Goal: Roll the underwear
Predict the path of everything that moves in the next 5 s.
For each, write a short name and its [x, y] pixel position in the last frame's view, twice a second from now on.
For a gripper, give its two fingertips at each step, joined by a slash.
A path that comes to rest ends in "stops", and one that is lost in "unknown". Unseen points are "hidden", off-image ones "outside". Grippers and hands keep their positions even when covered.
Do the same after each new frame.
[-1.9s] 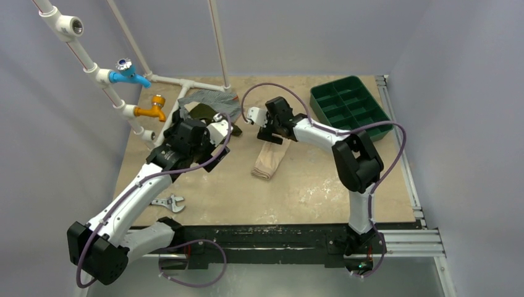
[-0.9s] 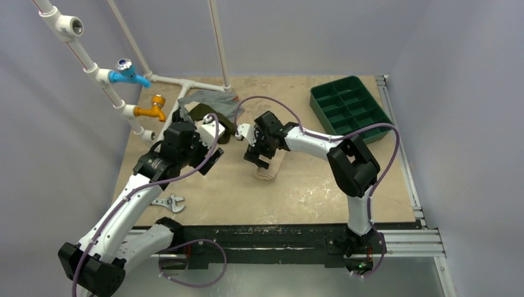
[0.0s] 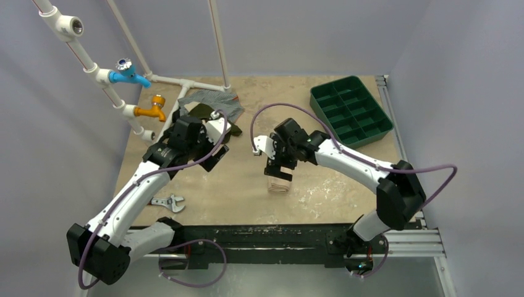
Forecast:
robot's left gripper: [197, 142]/[215, 159] [207, 137]/[225, 154] [208, 137]/[225, 154] [207, 137]/[225, 154] [207, 137]/[225, 154] [208, 140]/[225, 157] [210, 145]/[226, 162] [240, 158]/[247, 180] [274, 172]/[272, 194] [277, 174]/[273, 193] [276, 182]/[274, 189]
robot's right gripper: [278, 176]/[281, 154] [288, 196]/[289, 177] [280, 194]/[281, 177] [282, 195]/[283, 182] [282, 190]/[282, 187] [279, 192]/[280, 188] [281, 195]/[282, 182] [301, 169]/[307, 157] [311, 164]/[319, 154] [310, 166]/[317, 156] [309, 169]/[316, 160]

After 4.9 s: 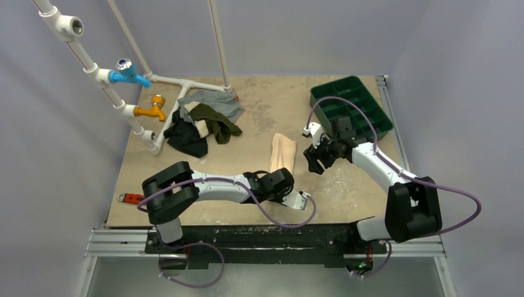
robot's right gripper: [309, 169]/[316, 159] [310, 170]/[317, 160] [309, 171]/[316, 162] [309, 170]/[316, 161] [307, 174]/[312, 163] [290, 185]/[292, 171] [288, 191]/[289, 174] [287, 191]/[288, 179] [285, 188]/[285, 184] [284, 189]/[284, 189] [285, 191]/[285, 191]

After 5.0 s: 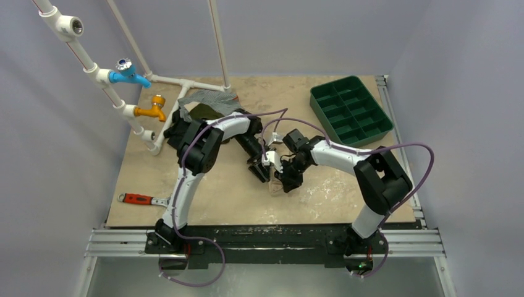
robot's left gripper: [266, 182]/[270, 181] [242, 177]/[247, 178] [238, 173]/[242, 180] [269, 179]/[270, 190] [273, 185]/[272, 196] [270, 187]/[269, 197] [270, 186]/[270, 195] [274, 190]/[274, 192] [275, 191]/[275, 191] [277, 191]/[277, 192] [280, 191]/[280, 192]
robot's right gripper: [285, 191]/[285, 190] [283, 188]/[283, 188] [279, 188]/[279, 188] [277, 191]/[277, 191] [277, 191]/[277, 191] [277, 191]/[277, 191] [277, 191]/[277, 191] [280, 191]/[280, 191] [281, 190]/[282, 190] [284, 186]/[286, 187] [293, 178]/[294, 178]

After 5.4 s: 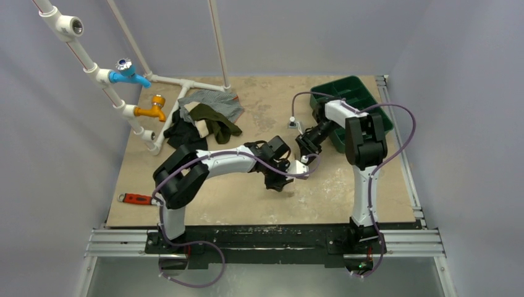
beige underwear: [282, 171] [281, 172] [276, 172] [274, 173] [273, 173] [273, 173] hidden hidden [262, 177] [258, 179] [256, 181]
robot's left gripper: [281, 190]/[281, 191] [280, 188]/[280, 189] [274, 189]/[274, 189] [272, 189]/[272, 189] [272, 189]/[272, 189] [272, 189]/[272, 189] [268, 188]/[271, 186] [264, 185]/[269, 184] [265, 181]/[270, 179] [258, 182]/[266, 181] [250, 179]/[259, 180]
robot's right gripper: [301, 169]/[302, 167] [306, 163]/[307, 160] [309, 162]/[311, 159] [291, 174]/[292, 167] [281, 187]/[281, 177] [276, 191]/[275, 184] [275, 190]/[275, 188] [274, 189]/[274, 188] [268, 196]/[268, 194] [261, 199]/[261, 198] [259, 201]/[259, 200]

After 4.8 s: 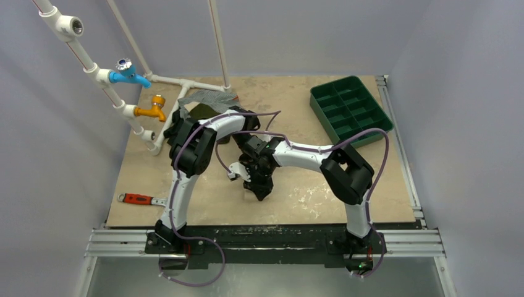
beige underwear: [256, 180] [255, 182] [255, 183] [256, 185] [261, 185] [266, 185] [269, 185] [271, 184] stops
robot's left gripper: [253, 180]/[262, 181] [247, 174]/[256, 177] [241, 161]/[250, 167] [228, 142]/[238, 150] [208, 125]/[222, 134] [197, 128]/[213, 138] [227, 144]/[236, 161] [258, 181]/[262, 197] [262, 186]/[267, 202] [265, 187]/[269, 201] [267, 190]/[270, 202]
robot's right gripper: [260, 200]/[260, 199] [260, 202]/[260, 200] [259, 203]/[259, 201] [259, 205]/[259, 204] [260, 203]/[260, 203] [266, 200]/[267, 200] [275, 199]/[275, 199] [276, 198]/[276, 198] stops

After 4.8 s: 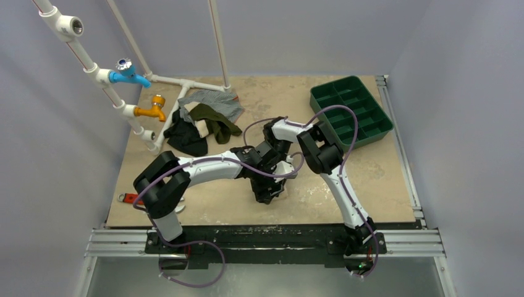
beige underwear: [273, 183] [275, 182] [278, 181] [281, 179] [284, 178] [285, 177] [285, 177] [283, 177] [279, 178] [278, 178] hidden
robot's left gripper: [266, 190]/[269, 203] [269, 192]/[270, 197] [271, 193]/[271, 195] [275, 190]/[276, 192] [277, 189]/[278, 191] [279, 188]/[279, 190] [278, 186]/[278, 187] [276, 188]/[276, 188] stops
robot's right gripper: [278, 197]/[278, 196] [279, 195]/[279, 195] [280, 195]/[281, 194] [283, 189]/[285, 189] [287, 183]/[289, 183] [294, 175]/[296, 175] [302, 167]/[304, 165] [304, 167]/[305, 163] [291, 180]/[292, 172] [283, 192]/[283, 180] [280, 189]/[280, 185]

